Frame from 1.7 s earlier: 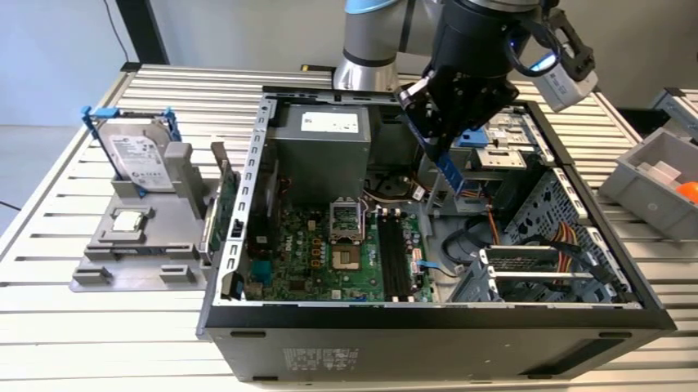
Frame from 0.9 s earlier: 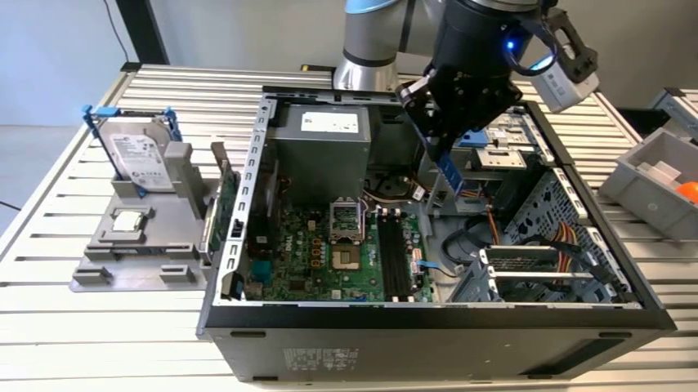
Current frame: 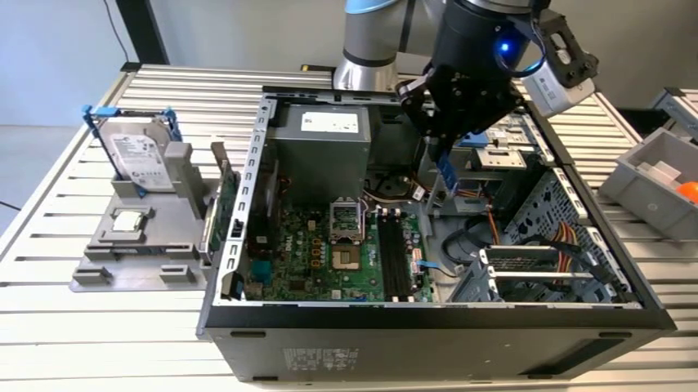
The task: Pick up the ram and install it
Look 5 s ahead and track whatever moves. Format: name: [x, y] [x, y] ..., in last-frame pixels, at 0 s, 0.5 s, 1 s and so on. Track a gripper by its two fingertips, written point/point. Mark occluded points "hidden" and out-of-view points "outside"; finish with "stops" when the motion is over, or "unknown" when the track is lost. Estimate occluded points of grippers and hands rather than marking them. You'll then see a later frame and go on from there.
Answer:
blue RAM stick: [443, 167] [442, 167] [441, 168] [441, 168] [441, 168] [442, 168] [444, 171] [447, 177] [449, 185] [451, 193] [453, 196]
gripper: [436, 156]/[436, 156] [437, 157]/[437, 157] [437, 157]/[437, 157] [437, 157]/[437, 157] [437, 158]/[437, 158] [438, 158]/[438, 158] [441, 159]/[441, 159] [444, 167]/[444, 167] [447, 177]/[447, 177] [447, 181]/[447, 181] [449, 184]/[449, 184]

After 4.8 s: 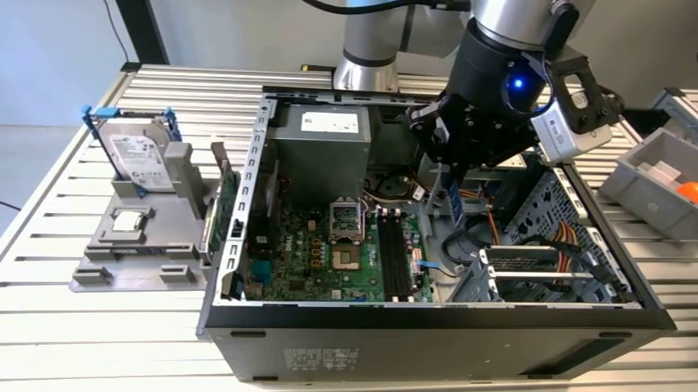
blue RAM stick: [453, 196] [453, 196] [453, 196] [453, 196] [449, 197] [447, 199] [445, 203] [445, 203] [444, 205] [442, 209] [441, 215]
gripper: [449, 184]/[449, 184] [449, 184]/[449, 184] [449, 184]/[449, 184] [449, 184]/[449, 184] [446, 185]/[446, 185] [442, 189]/[442, 189] [440, 192]/[440, 192] [440, 193]/[440, 193] [440, 194]/[440, 194] [438, 199]/[438, 199] [436, 204]/[436, 204]

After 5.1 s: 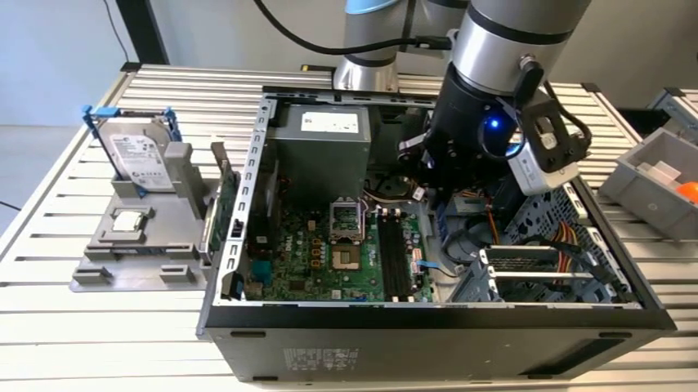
blue RAM stick: [441, 216] [438, 220] [436, 225] [433, 229] [431, 232] [428, 236] [425, 238] [421, 241] [418, 244] [416, 247] [414, 249]
gripper: [436, 205]/[436, 205] [434, 209]/[434, 209] [432, 214]/[432, 214] [430, 218]/[430, 218] [428, 223]/[428, 223] [424, 227]/[424, 227] [421, 231]/[421, 231] [418, 235]/[418, 235] [416, 239]/[416, 239] [414, 243]/[414, 243] [412, 247]/[412, 247]

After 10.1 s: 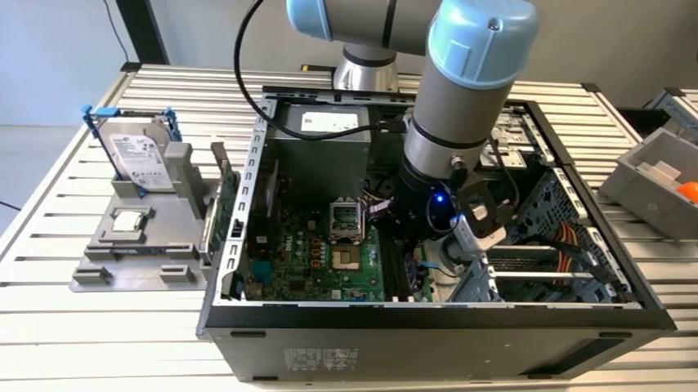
gripper: [405, 251]/[405, 251] [404, 252]/[404, 252] [403, 253]/[403, 253] [431, 249]/[378, 249] [437, 243]/[377, 243] [439, 238]/[378, 237] [407, 242]/[407, 242] stops

